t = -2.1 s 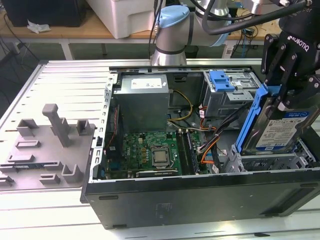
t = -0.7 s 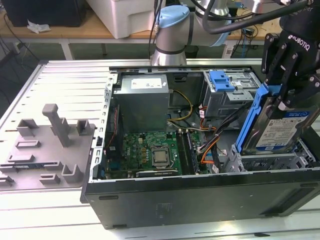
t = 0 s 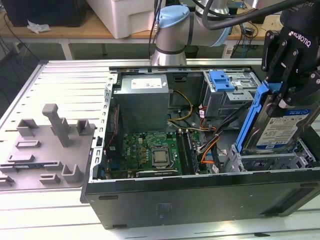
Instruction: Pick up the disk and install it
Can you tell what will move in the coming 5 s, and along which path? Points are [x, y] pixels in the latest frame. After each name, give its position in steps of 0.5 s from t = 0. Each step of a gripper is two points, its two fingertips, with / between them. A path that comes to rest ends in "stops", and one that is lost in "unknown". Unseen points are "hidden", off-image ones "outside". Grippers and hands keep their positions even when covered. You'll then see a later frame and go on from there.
hard disk in blue caddy: [278, 121] [278, 120] [278, 119] [278, 118] [278, 117] [278, 116] [279, 115] [279, 113] [281, 113] stops
gripper: [267, 101]/[275, 112] [267, 100]/[275, 111] [266, 99]/[274, 110] [266, 99]/[273, 110] [266, 97]/[274, 108] [267, 97]/[274, 108] [268, 93]/[276, 104] [268, 93]/[276, 104] [270, 93]/[278, 104] stops

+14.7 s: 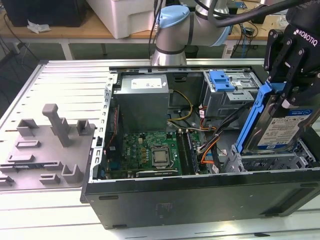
hard disk in blue caddy: [279, 121] [279, 122] [279, 122] [278, 123] [278, 123] [278, 124] [277, 125] [277, 125] [276, 126] stops
gripper: [269, 101]/[277, 112] [268, 102]/[276, 113] [268, 102]/[276, 114] [268, 103]/[276, 114] [268, 104]/[276, 115] [267, 104]/[275, 116] [267, 105]/[275, 117] [266, 106]/[274, 117] [266, 107]/[274, 118] stops

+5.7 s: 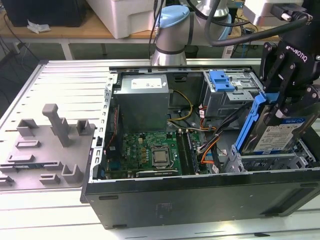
hard disk in blue caddy: [274, 128] [274, 129] [274, 130] [274, 130] [273, 131] [273, 132] [273, 132] [272, 133] [271, 134] stops
gripper: [265, 109]/[272, 121] [264, 110]/[272, 122] [264, 111]/[271, 122] [263, 112]/[271, 123] [263, 112]/[270, 124] [263, 113]/[270, 124] [262, 114]/[269, 125] [262, 114]/[269, 126] [262, 115]/[269, 126] stops

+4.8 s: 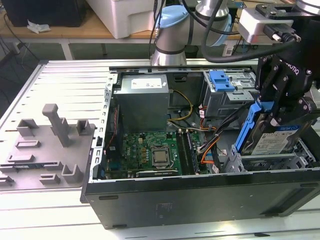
hard disk in blue caddy: [270, 135] [270, 135] [270, 135] [266, 142] [262, 150] [258, 157] [254, 165] [252, 167] stops

